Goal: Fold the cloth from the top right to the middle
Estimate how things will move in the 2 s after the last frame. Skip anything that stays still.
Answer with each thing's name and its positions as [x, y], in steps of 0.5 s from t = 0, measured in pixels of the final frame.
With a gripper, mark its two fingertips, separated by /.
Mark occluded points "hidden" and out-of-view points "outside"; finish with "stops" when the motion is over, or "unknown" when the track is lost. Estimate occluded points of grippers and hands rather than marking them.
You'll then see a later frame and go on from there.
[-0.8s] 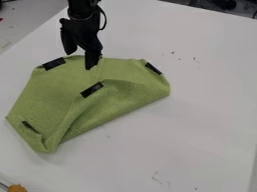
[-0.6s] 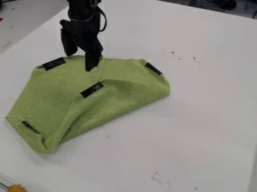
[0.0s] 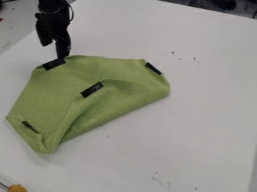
black robot gripper: [47, 44]/[63, 59] [44, 53]/[59, 65] [52, 60]/[61, 65] [53, 60]/[58, 63] [61, 63]/[66, 66]

